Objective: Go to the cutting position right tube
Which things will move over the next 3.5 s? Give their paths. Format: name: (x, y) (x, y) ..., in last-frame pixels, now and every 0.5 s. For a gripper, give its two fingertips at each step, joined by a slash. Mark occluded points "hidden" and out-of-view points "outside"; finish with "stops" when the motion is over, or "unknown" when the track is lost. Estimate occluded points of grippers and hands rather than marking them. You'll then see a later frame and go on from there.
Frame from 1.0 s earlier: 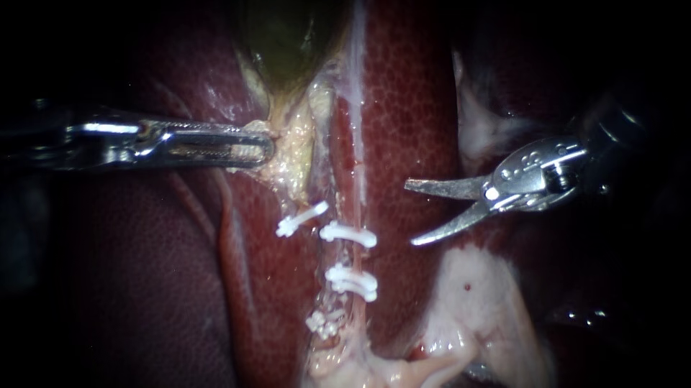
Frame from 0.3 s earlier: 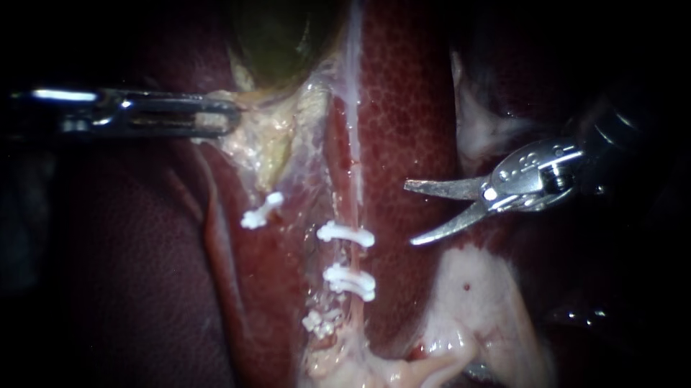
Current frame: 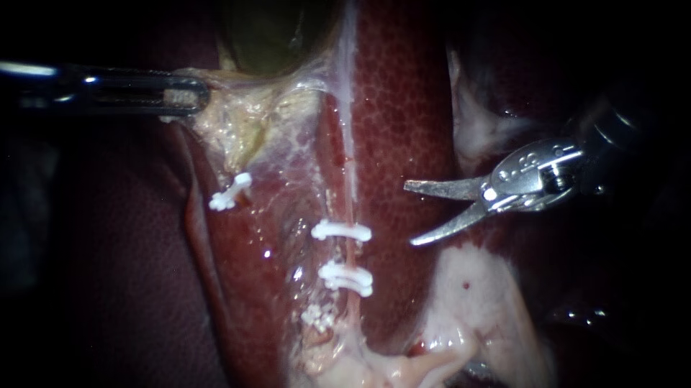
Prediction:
long white surgical clip: (341, 231) (339, 231) (338, 231) (339, 231) (336, 231) (327, 237) stops
pair of white surgical clips: (347, 278) (345, 278) (344, 278) (344, 278) (342, 278) (333, 282) stops
thin pink tube: (349, 250) (348, 250) (348, 250) (348, 250) (345, 250) (335, 251) (330, 252) (328, 252)
right gripper: (405, 185)/(411, 242) (379, 218)/(378, 270) (364, 235)/(359, 283) (357, 240)/(353, 283) (343, 243)/(337, 284) (317, 250)/(322, 290) (300, 255)/(307, 294) (292, 257)/(295, 295)

